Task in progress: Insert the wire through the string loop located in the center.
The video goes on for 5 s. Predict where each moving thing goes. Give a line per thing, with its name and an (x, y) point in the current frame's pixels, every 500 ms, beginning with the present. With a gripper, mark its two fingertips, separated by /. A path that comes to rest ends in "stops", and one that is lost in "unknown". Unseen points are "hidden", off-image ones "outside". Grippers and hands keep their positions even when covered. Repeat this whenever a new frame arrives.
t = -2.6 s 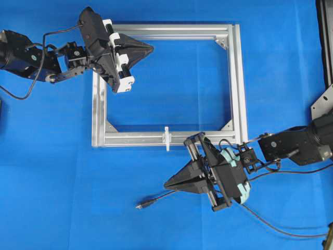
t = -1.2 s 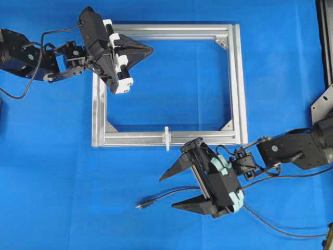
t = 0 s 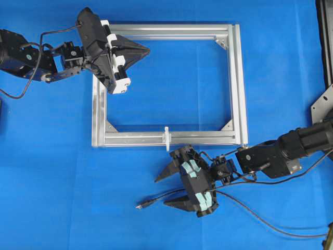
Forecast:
black wire with USB plug: (233, 202) (233, 198) (233, 197) (234, 197) (234, 197) (234, 197) (234, 197) (234, 197) (234, 197) (246, 188) (263, 174)
robot's right gripper: (164, 204)/(156, 183) (162, 193)/(162, 193) (163, 193)/(162, 193) (164, 195)/(164, 194) (164, 198)/(164, 197) (164, 198)/(164, 197) (164, 198)/(164, 197) (164, 198)/(164, 197) (164, 198)/(164, 197) (190, 187)/(190, 186) (217, 175)/(217, 175)

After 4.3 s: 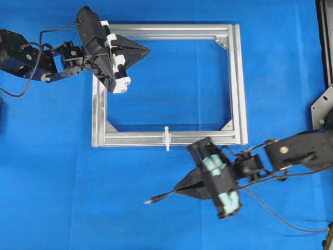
black wire with USB plug: (240, 193) (258, 178) (263, 168) (262, 151) (261, 146) (261, 146) (261, 146) (261, 146) (261, 146) (251, 148) (240, 152)
robot's right gripper: (176, 192)/(176, 191) (216, 177)/(215, 176) (215, 170)/(214, 169) (207, 136)/(207, 135) (205, 135)/(205, 134) (205, 135)/(205, 134) (205, 135)/(205, 134) (205, 135)/(205, 134) (205, 135)/(205, 134) (192, 136)/(192, 135) (168, 139)/(168, 138)

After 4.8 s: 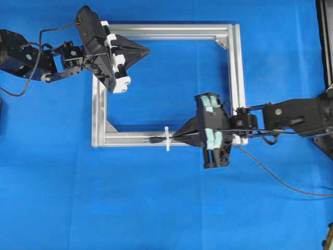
robot's left gripper: (146, 53)/(147, 55) (146, 53)/(147, 55) (150, 92)/(151, 95) (148, 138)/(148, 141) (149, 137)/(148, 146) (152, 125)/(148, 161) (151, 126)/(149, 159) (153, 126)/(150, 159) (154, 130)/(152, 155) (150, 140)/(149, 145) (150, 140)/(149, 145)

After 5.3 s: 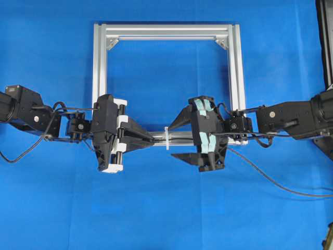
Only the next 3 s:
black wire with USB plug: (237, 155) (234, 156) (221, 164) (203, 169) (199, 168) (203, 168) (203, 168)
robot's left gripper: (149, 140)/(149, 145) (145, 140)/(145, 145) (117, 135)/(117, 140) (84, 133)/(83, 138) (74, 133)/(73, 139) (76, 118)/(71, 149) (79, 116)/(74, 148)

